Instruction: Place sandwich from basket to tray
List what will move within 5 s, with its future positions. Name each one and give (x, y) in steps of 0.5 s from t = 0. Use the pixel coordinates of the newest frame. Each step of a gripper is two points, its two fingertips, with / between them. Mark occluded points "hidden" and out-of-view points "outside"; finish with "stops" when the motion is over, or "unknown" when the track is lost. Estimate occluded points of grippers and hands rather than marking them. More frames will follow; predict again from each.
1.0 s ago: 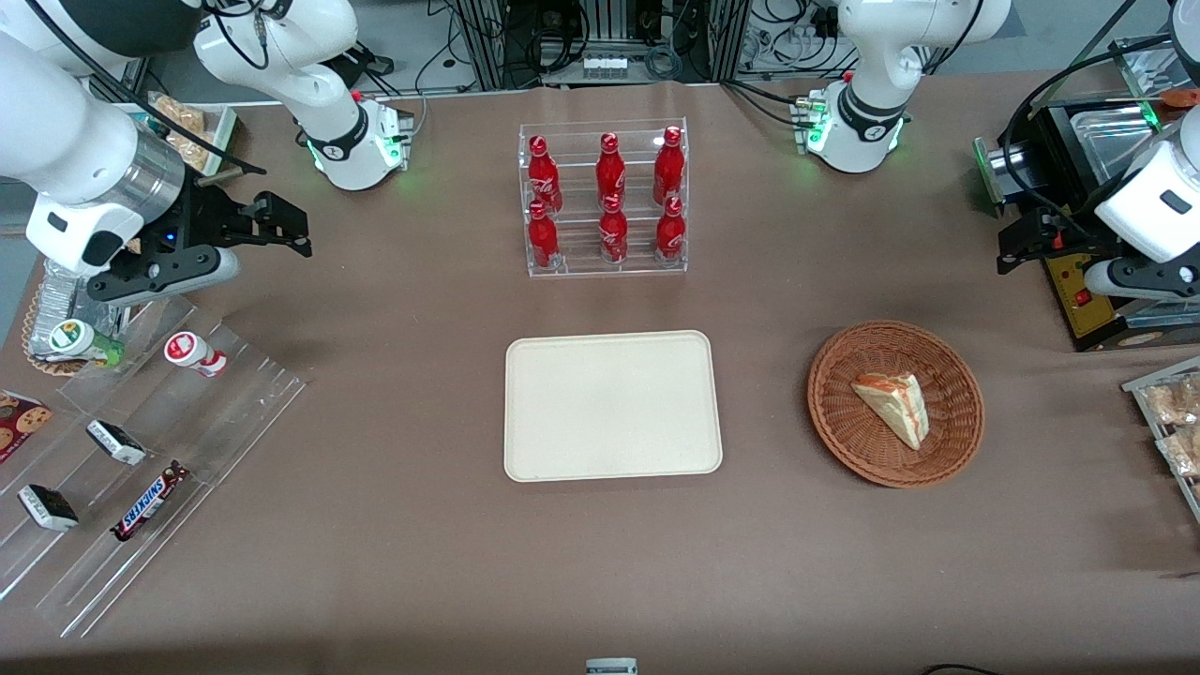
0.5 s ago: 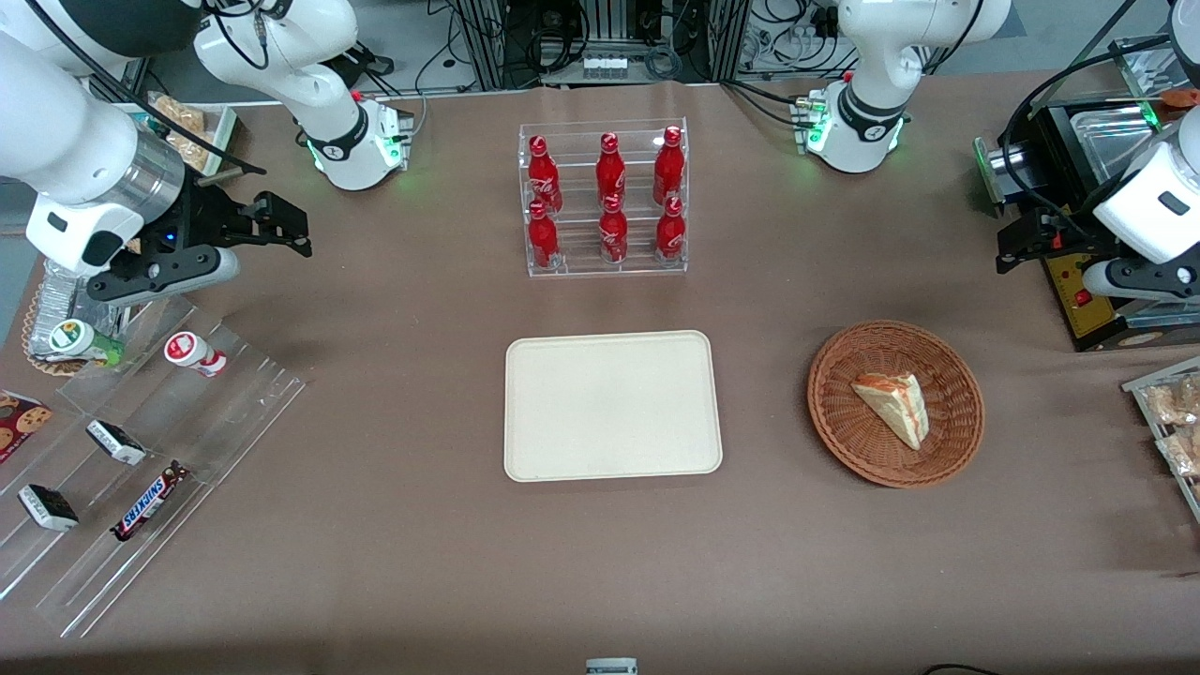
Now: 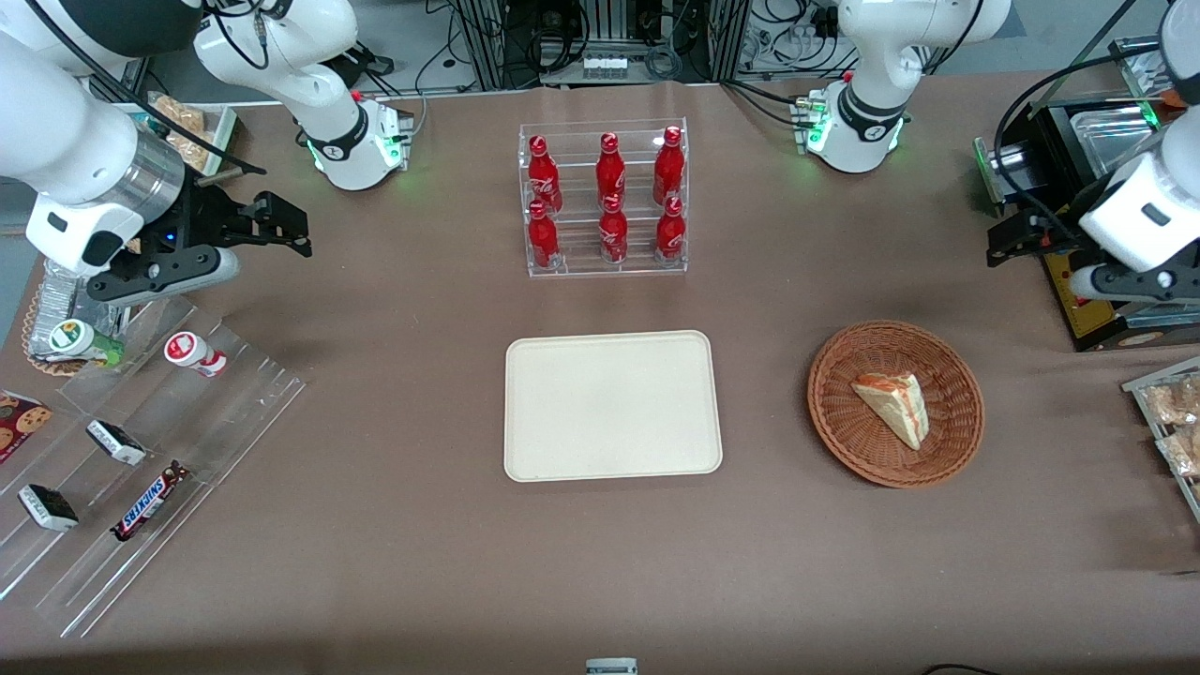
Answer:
triangular sandwich: (896, 405) (896, 405) (896, 405) (896, 405) (896, 406) (877, 411) (797, 413) (720, 406) (642, 400) (616, 402) (616, 402)
gripper: (992, 260)/(1068, 263) (938, 319)/(1002, 320) (901, 362)/(954, 352) (900, 396)/(933, 362) (888, 410)/(912, 381) (887, 406)/(897, 395) (778, 405)/(789, 397) (663, 393)/(671, 391) (613, 374)/(620, 373) (612, 383)/(620, 382) (591, 388)/(633, 383)

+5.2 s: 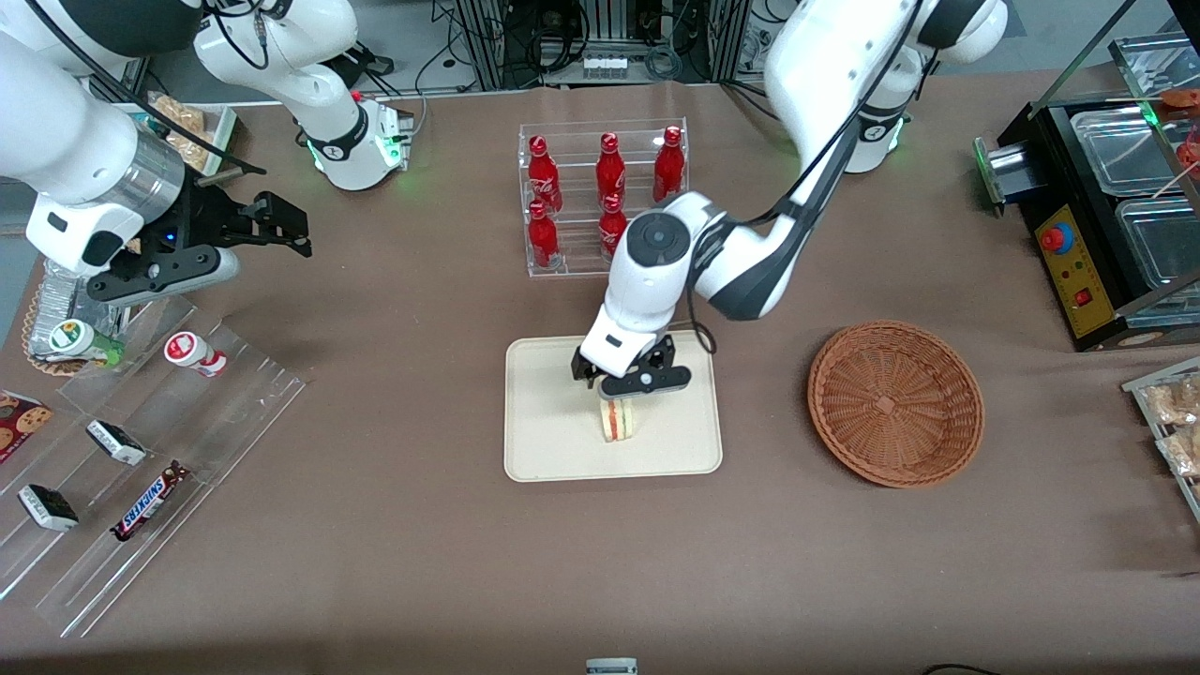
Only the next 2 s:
gripper: (591, 385)/(643, 377) (629, 354)/(690, 341) (726, 374)/(786, 354) (839, 361)/(904, 344) (938, 320)/(1010, 310)

